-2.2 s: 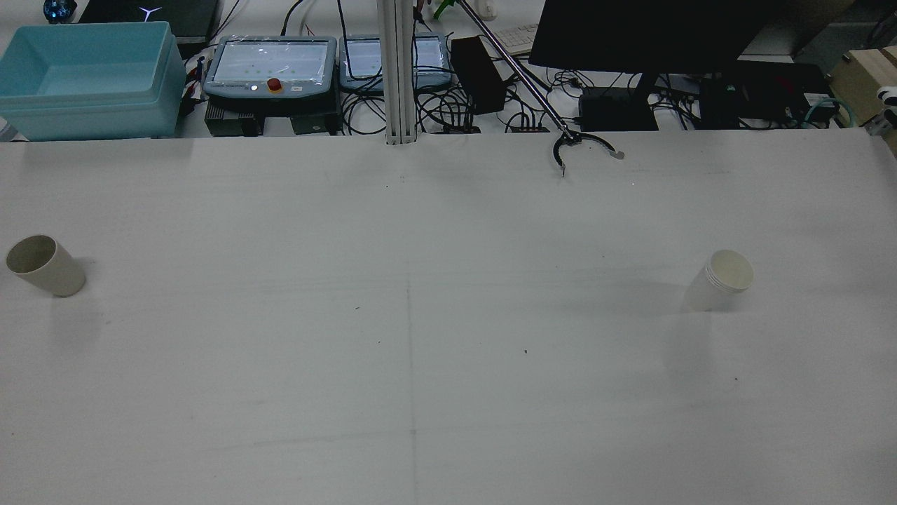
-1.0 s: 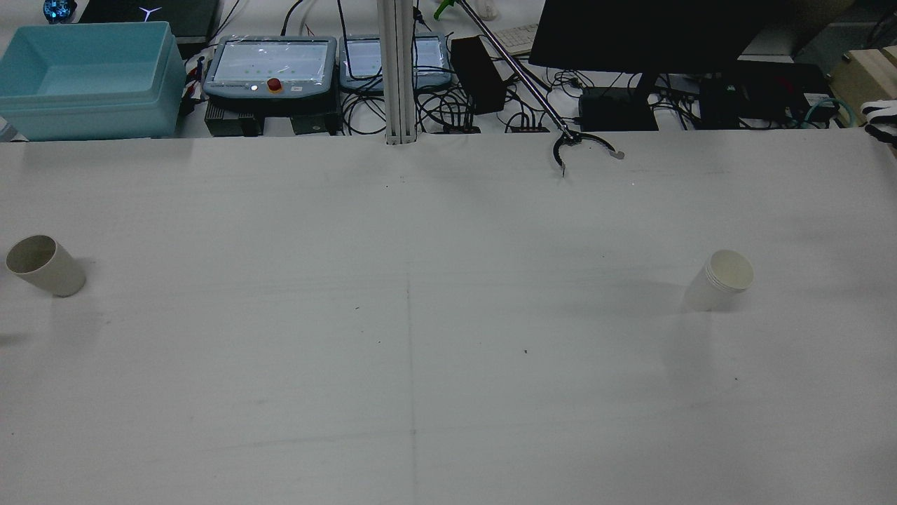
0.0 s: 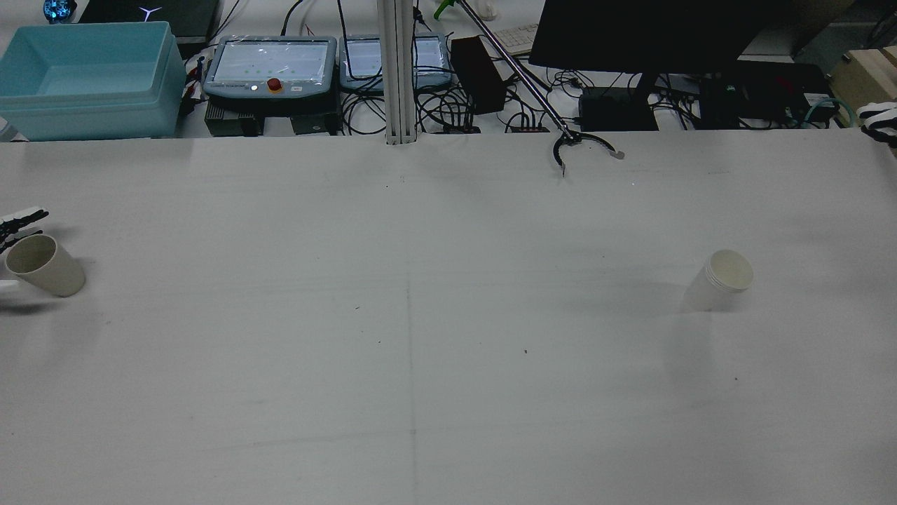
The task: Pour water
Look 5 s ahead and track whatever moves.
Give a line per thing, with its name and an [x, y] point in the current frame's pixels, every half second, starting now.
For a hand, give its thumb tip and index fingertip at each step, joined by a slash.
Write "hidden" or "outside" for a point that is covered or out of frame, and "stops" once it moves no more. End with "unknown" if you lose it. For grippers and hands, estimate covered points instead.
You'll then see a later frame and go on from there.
grey-beige cup: [46, 267] [45, 265] [49, 265] [54, 265] [59, 259] [64, 246] [71, 235] [79, 226] [80, 226] [68, 231] [59, 236]
white cup: [719, 281] [719, 281] [719, 281] [719, 281] [719, 281] [719, 281] [719, 281] [719, 281] [719, 281] [720, 281] [711, 301]
left robot hand: [18, 285]/[48, 212] [39, 288]/[64, 215] [55, 289]/[79, 217] [70, 290]/[94, 218] [82, 288]/[105, 221] [88, 271]/[111, 211] [95, 259]/[119, 200] [104, 250]/[128, 189] [104, 250]/[128, 190] [92, 256]/[117, 195] [84, 261]/[109, 199]
right robot hand: [896, 166]/[856, 109] [896, 164]/[856, 108] [896, 164]/[857, 107] [896, 164]/[858, 107] [896, 166]/[858, 109] [872, 185]/[837, 133] [843, 227]/[813, 171] [822, 275]/[794, 208] [775, 289]/[766, 210] [713, 324]/[709, 243] [708, 330]/[682, 281]

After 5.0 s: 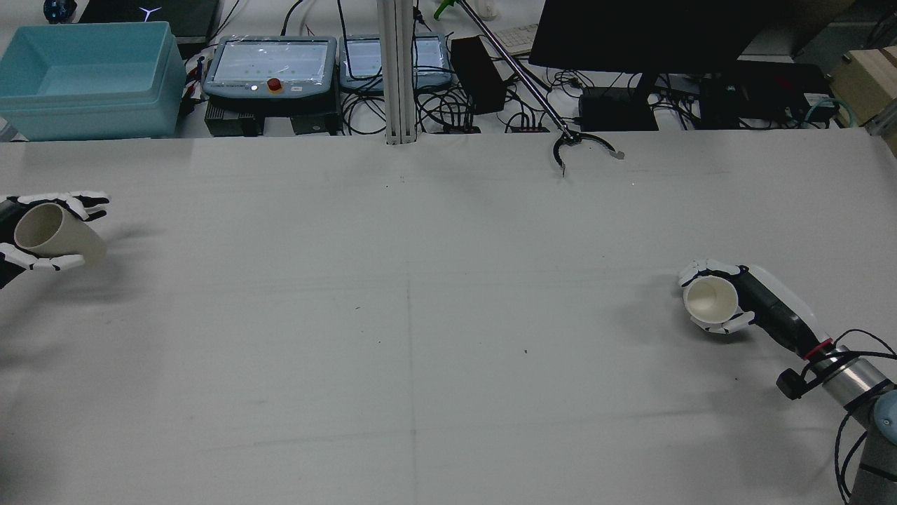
grey-beige cup: [59, 236] [81, 227] [103, 218] [135, 218] [205, 258] [274, 286] [339, 277] [388, 248] [349, 237] [188, 240] [60, 243]
white cup: [711, 302] [728, 231] [746, 160] [760, 104] hidden hidden [551, 36] [475, 111] [521, 127] [698, 103] [837, 84]
left robot hand: [84, 261]/[109, 199] [105, 252]/[132, 192] [125, 244]/[155, 184] [155, 246]/[189, 187] [221, 290]/[263, 228] [289, 322]/[335, 257] [355, 315]/[400, 249] [404, 288]/[449, 221] [368, 276]/[412, 209] [208, 273]/[251, 211] [81, 271]/[123, 212]
right robot hand: [708, 330]/[681, 282] [713, 266]/[693, 216] [719, 202]/[705, 150] [719, 136]/[710, 86] [696, 57]/[688, 34] [642, 20]/[630, 0] [542, 82]/[521, 16] [479, 159]/[453, 55] [522, 176]/[493, 78] [673, 158]/[651, 72] [792, 144]/[775, 67]

